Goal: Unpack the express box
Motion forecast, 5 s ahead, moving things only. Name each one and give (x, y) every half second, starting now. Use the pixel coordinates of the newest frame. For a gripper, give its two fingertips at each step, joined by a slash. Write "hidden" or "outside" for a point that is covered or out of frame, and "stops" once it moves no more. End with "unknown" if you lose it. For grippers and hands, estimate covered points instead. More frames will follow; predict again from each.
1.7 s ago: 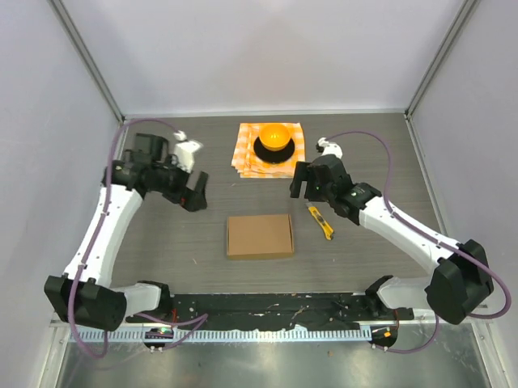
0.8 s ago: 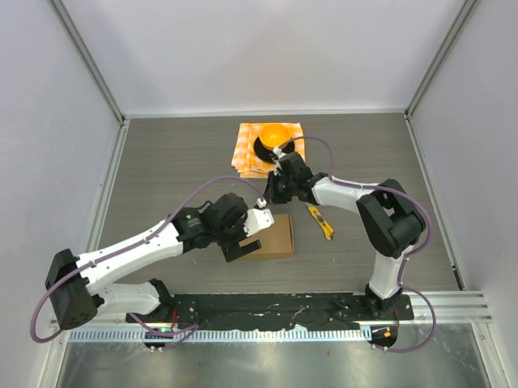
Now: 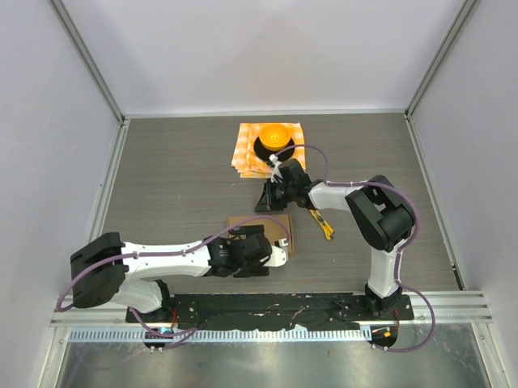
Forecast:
brown cardboard box: (260, 237) (262, 236) (261, 238) (259, 239) (257, 236) (261, 226) (250, 226) (213, 262) (205, 266) stops
robot's left gripper: (242, 231)/(246, 260) (243, 225)/(247, 253) (243, 226)/(248, 254) (237, 225)/(242, 253) (233, 211)/(241, 239) (237, 209)/(246, 237) (231, 181)/(245, 206) (224, 182)/(239, 205) (191, 176)/(208, 202) (191, 236)/(184, 265) (198, 250)/(178, 274)
robot's right gripper: (256, 210)/(256, 210) (255, 214)/(255, 214) (255, 218)/(255, 218) (252, 220)/(252, 220) (251, 219)/(251, 219) (248, 216)/(248, 216) (242, 220)/(242, 220) (241, 249)/(241, 249) (247, 241)/(247, 241) (245, 240)/(245, 240) (240, 238)/(242, 238)

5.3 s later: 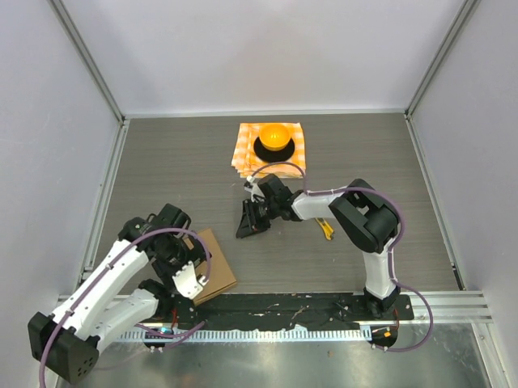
brown cardboard box: (204, 266) (204, 266) (206, 265) (240, 241) (246, 236) (245, 238) (250, 233) (248, 232) (240, 236) (228, 244) (225, 246)
robot's left gripper: (200, 249)/(177, 270) (203, 257)/(178, 277) (207, 265)/(183, 284) (247, 248)/(229, 267) (256, 237)/(241, 259) (261, 237)/(248, 260) (266, 218)/(256, 242) (257, 203)/(250, 227) (249, 206)/(242, 231) (233, 204)/(233, 231) (223, 192)/(228, 220)
robot's right gripper: (238, 235)/(242, 235) (241, 223)/(244, 224) (243, 216)/(247, 217) (249, 215)/(250, 215) (253, 217)/(253, 217) (245, 220)/(245, 220) (245, 221)/(245, 221) (246, 241)/(246, 241) (249, 240)/(249, 240) (252, 237)/(252, 237) (270, 222)/(277, 221)

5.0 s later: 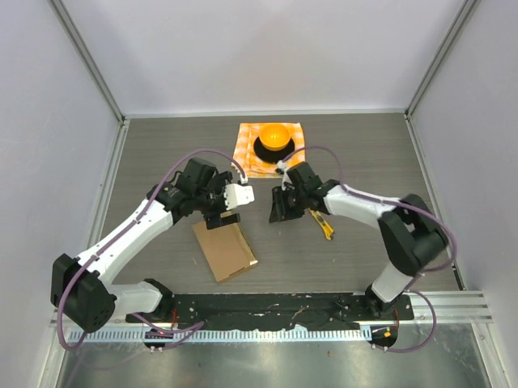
yellow utility knife: (321, 221) (321, 221) (322, 221) (317, 222) (274, 224) (262, 225) (260, 218) (257, 213) (257, 185) (242, 155) (239, 167)
robot's left gripper: (223, 193)/(228, 220) (225, 203)/(229, 230) (228, 208)/(231, 235) (230, 206)/(233, 234) (235, 207)/(235, 231) (248, 198)/(243, 221) (247, 203)/(244, 221) (248, 216)/(248, 219) (248, 208)/(248, 209) (230, 164)/(230, 165) (228, 178)/(228, 179)
robot's right gripper: (270, 221)/(278, 220) (307, 220)/(323, 219) (314, 222)/(330, 221) (314, 224)/(319, 224) (276, 228)/(281, 224) (266, 229)/(270, 223) (264, 222)/(266, 216) (260, 218)/(262, 212) (261, 221)/(272, 202) (259, 190)/(279, 172) (239, 174)/(248, 158)

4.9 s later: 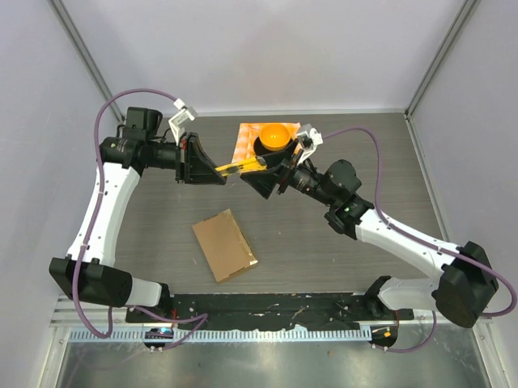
yellow utility knife: (239, 167) (241, 167) (244, 167) (243, 167) (243, 169) (251, 185) (246, 203) (242, 207) (240, 208) hidden hidden
robot's left gripper: (227, 179)/(227, 180) (230, 179)/(230, 179) (231, 178)/(231, 179) (230, 178)/(230, 178) (231, 174)/(230, 181) (208, 194)/(217, 207) (203, 213)/(208, 221) (203, 213)/(209, 222) (204, 214)/(209, 223) stops
robot's right gripper: (242, 174)/(253, 159) (239, 170)/(244, 157) (232, 166)/(234, 161) (228, 168)/(231, 161) (227, 169)/(228, 166) (248, 183)/(250, 181) (235, 208)/(238, 205) (233, 200)/(235, 198) (230, 199)/(233, 197) (231, 204)/(234, 202) (231, 206)/(234, 204)

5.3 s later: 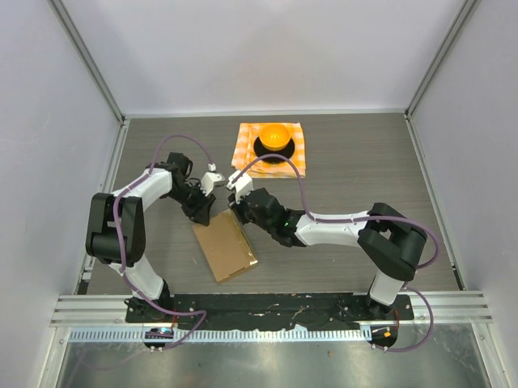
brown cardboard box: (225, 246) (225, 246) (225, 246) (225, 246) (224, 247) (216, 245) (199, 222) (176, 240) (170, 246) (171, 246) (176, 247)
yellow utility knife: hidden hidden hidden hidden hidden hidden hidden hidden hidden (223, 235) (221, 248)
robot's left gripper: (206, 218)/(209, 224) (206, 219)/(209, 224) (206, 219)/(209, 224) (206, 219)/(209, 224) (207, 220)/(207, 221) (207, 218)/(207, 219) (206, 211)/(207, 211) (195, 197)/(203, 200) (139, 196)/(144, 199) (129, 252)/(130, 258) (149, 250)/(150, 257)
robot's right gripper: (231, 204)/(233, 202) (230, 205)/(232, 202) (230, 206)/(233, 204) (231, 208)/(233, 206) (229, 210)/(231, 207) (230, 216)/(233, 214) (228, 212)/(231, 211) (231, 205)/(234, 203) (230, 206)/(233, 203) (214, 236)/(216, 234) (214, 249)/(216, 247)

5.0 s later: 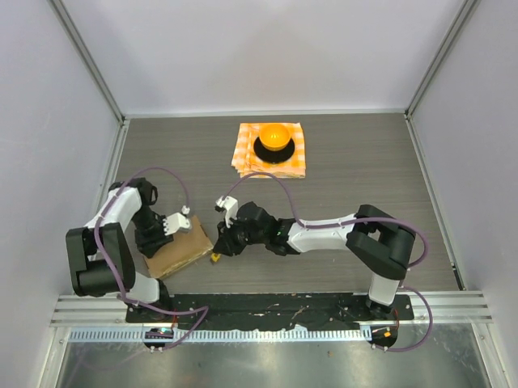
brown cardboard box: (176, 247) (175, 247) (175, 245) (180, 243) (195, 240) (213, 239) (219, 237) (218, 233) (213, 229) stops
yellow utility knife: (221, 248) (220, 236) (227, 214) (235, 216) (243, 218) (259, 234) (256, 240) (255, 226) (253, 213) (253, 209) (249, 207)
robot's left gripper: (151, 250)/(152, 257) (181, 247)/(181, 255) (181, 210)/(183, 217) (129, 253)/(130, 260) (157, 242)/(157, 252) (174, 247)/(176, 256) (188, 250)/(189, 258) (198, 258)/(198, 267) (210, 260)/(208, 268) (171, 239)/(172, 249) (177, 239)/(178, 249)
robot's right gripper: (215, 250)/(217, 248) (215, 233)/(218, 231) (222, 211)/(224, 210) (228, 214)/(230, 213) (234, 215)/(237, 213) (254, 234)/(256, 233) (249, 237)/(252, 236) (250, 224)/(253, 223) (248, 209)/(250, 208) (247, 209)/(250, 207) (243, 206)/(246, 205)

